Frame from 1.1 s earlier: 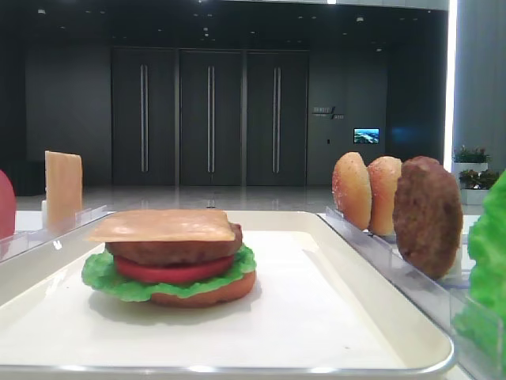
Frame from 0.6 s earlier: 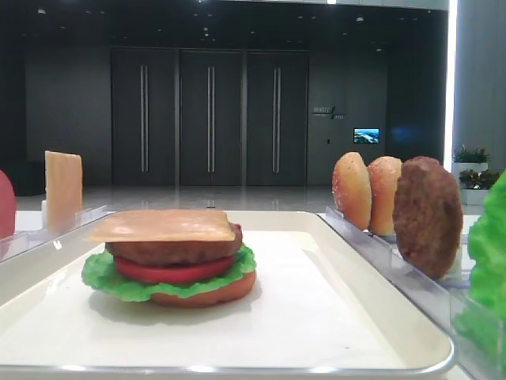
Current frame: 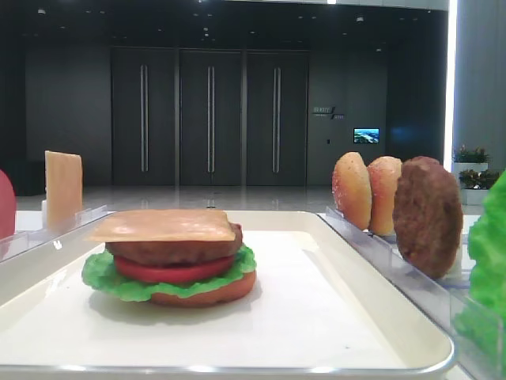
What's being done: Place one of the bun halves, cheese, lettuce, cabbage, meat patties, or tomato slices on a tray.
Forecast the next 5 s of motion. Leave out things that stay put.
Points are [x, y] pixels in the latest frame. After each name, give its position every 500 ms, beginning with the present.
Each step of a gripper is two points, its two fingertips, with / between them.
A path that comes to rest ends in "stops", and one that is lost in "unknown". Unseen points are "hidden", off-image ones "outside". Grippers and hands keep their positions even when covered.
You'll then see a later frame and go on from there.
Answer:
sesame top bun half: [352, 191] [352, 191] [352, 191] [352, 191] [352, 191] [352, 187] [348, 154] [309, 130] [173, 108] [173, 111] [168, 137]
robot's right gripper: outside outside [439, 94]/[470, 94] [323, 108]/[352, 109] [334, 147]/[364, 145] [338, 175]/[356, 173] [342, 104]/[361, 104] [282, 86]/[309, 89] [149, 55]/[179, 74] [191, 73]/[211, 97] [177, 94]/[199, 119]

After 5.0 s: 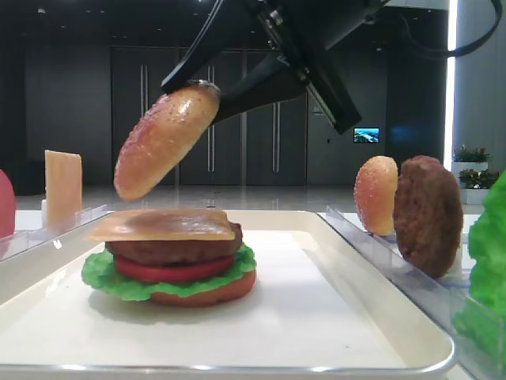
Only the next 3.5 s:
sesame top bun half: [167, 140] [142, 168] [145, 169] [173, 205] stops
robot's right gripper: [176, 92]/[198, 117] [153, 122]/[177, 147] [168, 126]/[201, 158] [257, 114]/[298, 138] [400, 100]/[440, 100] outside outside outside

